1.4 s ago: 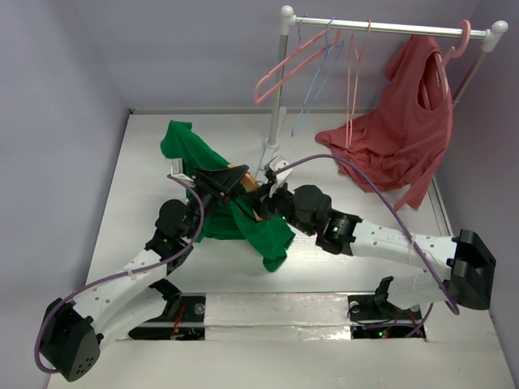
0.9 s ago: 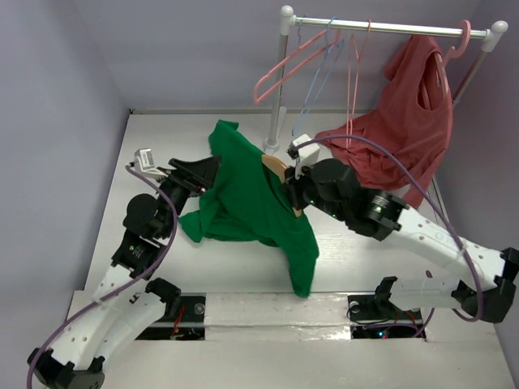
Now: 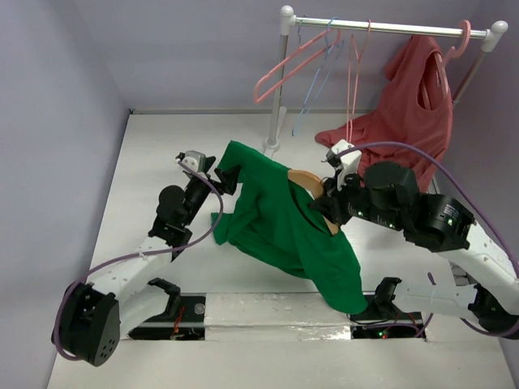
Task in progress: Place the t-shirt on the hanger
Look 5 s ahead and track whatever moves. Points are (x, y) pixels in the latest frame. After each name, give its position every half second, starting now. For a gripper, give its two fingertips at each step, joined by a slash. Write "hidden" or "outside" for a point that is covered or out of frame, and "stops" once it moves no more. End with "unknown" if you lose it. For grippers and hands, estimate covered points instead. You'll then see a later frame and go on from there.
green t-shirt: (287, 227) (283, 221) (286, 216) (303, 227) (318, 237) (350, 195) (369, 144) (371, 137) (373, 133) (370, 130) (366, 126)
wooden hanger: (307, 195) (306, 193) (310, 188) (325, 190) (349, 199) (380, 146) (402, 89) (403, 77) (404, 71) (398, 67) (395, 63)
robot's left gripper: (216, 156)/(238, 164) (223, 149)/(225, 150) (207, 140)/(208, 139) (206, 156)/(222, 157) (222, 174)/(237, 180) (222, 181)/(243, 192) stops
robot's right gripper: (312, 201)/(313, 199) (319, 201)/(321, 200) (315, 178)/(317, 177) (327, 204)/(329, 203) (355, 207)/(357, 207) (387, 161)/(389, 161) (401, 106)/(403, 106) (398, 89)/(400, 89) (404, 85)/(406, 85) (398, 77)/(400, 77) (394, 71)/(396, 71)

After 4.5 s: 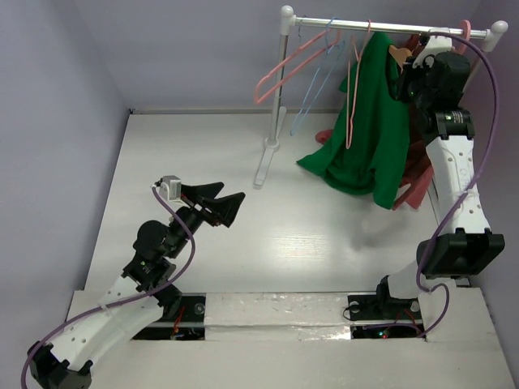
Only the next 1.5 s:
robot's right gripper: (398, 78)/(400, 78) (394, 70)/(396, 71) (383, 74)/(411, 77) (402, 111)/(429, 116)

